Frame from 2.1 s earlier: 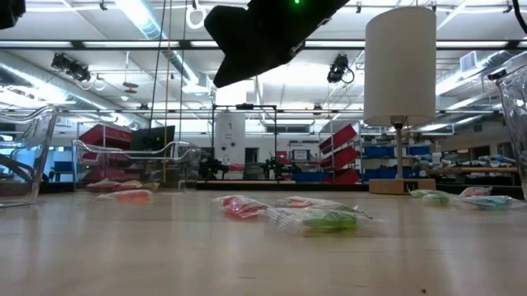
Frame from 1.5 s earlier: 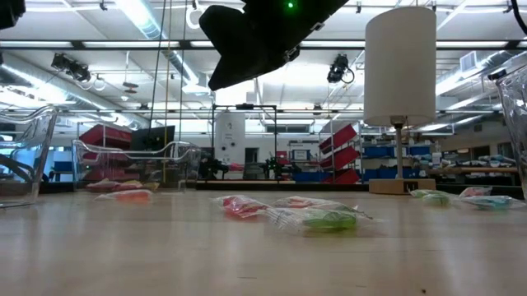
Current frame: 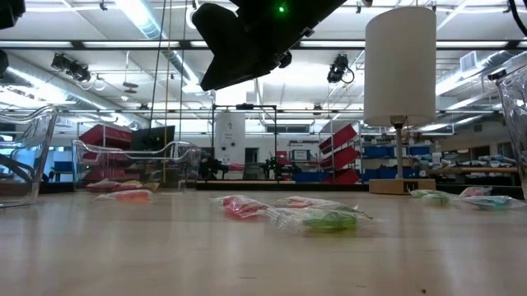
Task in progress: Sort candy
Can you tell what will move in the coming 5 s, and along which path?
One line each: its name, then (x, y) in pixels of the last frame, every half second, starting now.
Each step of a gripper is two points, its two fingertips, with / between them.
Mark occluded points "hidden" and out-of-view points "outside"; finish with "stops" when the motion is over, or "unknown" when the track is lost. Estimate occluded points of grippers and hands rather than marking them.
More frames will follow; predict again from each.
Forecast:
robot's left gripper: outside outside outside (40, 29)/(8, 4) (67, 23)/(45, 4) (70, 22)/(49, 3) (72, 21)/(51, 3) (72, 21)/(51, 3) (74, 20)/(53, 3) (74, 13)/outside outside
robot's right gripper: (205, 87)/(215, 87) (192, 85)/(202, 86) (169, 77)/(178, 82) (156, 101)/(165, 104) (155, 86)/(164, 91) (137, 102)/(147, 107) (119, 164)/(131, 165) (138, 193)/(153, 191) (142, 194)/(147, 194) (151, 156)/(152, 156) (203, 70)/(203, 70)

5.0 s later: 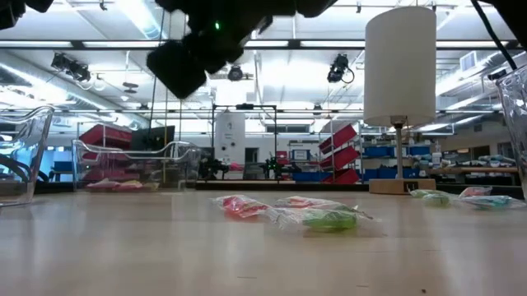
orange wrapped candy: hidden hidden hidden hidden (217, 16) hidden hidden hidden hidden (195, 26) hidden
robot's left gripper: outside (132, 9)/outside outside outside (190, 10)/outside (182, 33)/(186, 19) (183, 33)/(188, 19) (186, 32)/(189, 24) (188, 28)/(188, 28) (183, 15)/(183, 15) outside
robot's right gripper: (202, 66)/(202, 66) outside outside outside (230, 39)/(230, 39) (221, 41)/(221, 41) (214, 32)/(214, 32) (214, 33)/(214, 33) (213, 39)/(214, 38) (239, 59)/(248, 53) (257, 56)/(267, 53)

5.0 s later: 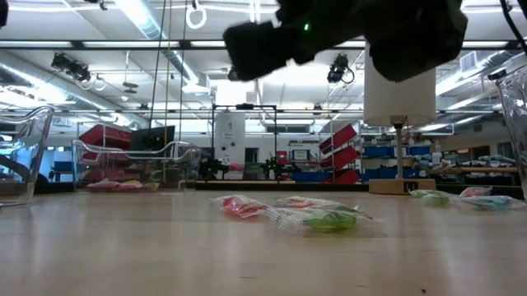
robot's right gripper: (257, 56)/(267, 53) outside outside outside outside outside outside outside outside outside (248, 4)/(248, 4)

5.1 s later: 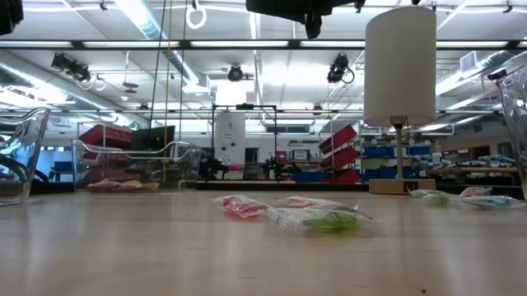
red wrapped candy: (242, 206) (242, 206) (242, 206) (242, 206) (242, 206) (237, 208) (235, 208) (234, 199) (229, 159) (216, 108) (204, 91)
robot's left gripper: outside outside outside outside outside (47, 10)/outside (82, 18)/outside (99, 20)/(81, 2) (104, 21)/(88, 4) (120, 26)/(108, 9) (164, 66)/(161, 51)
robot's right gripper: (248, 5)/(248, 5) (248, 4)/(248, 5) (232, 70)/(232, 70) (236, 117)/(240, 120) (246, 155)/(256, 158) (236, 204)/(250, 204) (222, 192)/(230, 195) (236, 197)/(238, 196) (227, 152)/(227, 152) (204, 68)/(204, 68) (204, 52)/(204, 52)

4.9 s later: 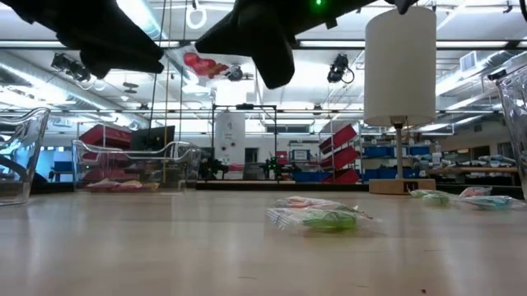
red wrapped candy: (203, 64) (206, 201) (206, 201) (206, 201) (206, 201) (205, 200) (197, 197) (182, 198) (177, 201) stops
robot's left gripper: (162, 68)/(160, 55) (180, 71)/(182, 58) (176, 79)/(177, 67) (174, 84)/(177, 72) (161, 75)/(160, 57) (150, 61)/(146, 38) (151, 57)/(147, 33) (151, 75)/(147, 56) (151, 77)/(147, 59) (154, 90)/(153, 74) (156, 95)/(155, 79)
robot's right gripper: (200, 50)/(200, 50) (204, 53)/(204, 53) (225, 142)/(225, 142) (228, 146)/(238, 149) (226, 166)/(240, 168) (214, 161)/(231, 164) (211, 208)/(229, 207) (216, 201)/(217, 201) (204, 131)/(204, 131) (204, 176)/(208, 173) (205, 206)/(218, 201)

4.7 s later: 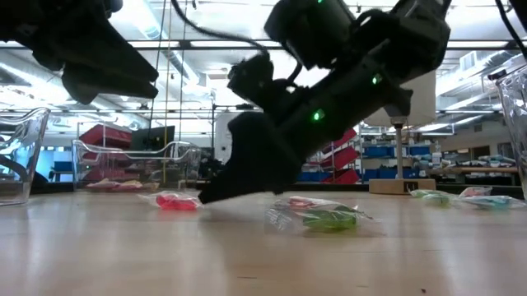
red wrapped candy: (177, 201) (175, 199) (174, 195) (196, 113) (207, 62) (229, 13) hidden hidden hidden hidden hidden
robot's left gripper: (156, 95)/(155, 79) (156, 95)/(155, 80) (155, 99)/(154, 85) (150, 133)/(146, 126) (181, 75)/(182, 51) (196, 10)/outside outside outside outside outside outside
robot's right gripper: (203, 198)/(212, 193) (207, 208)/(214, 206) (206, 194)/(206, 194) (225, 114)/(225, 114) (237, 60)/(237, 60) (259, 4)/(259, 4) outside outside outside outside (237, 12)/(240, 8)

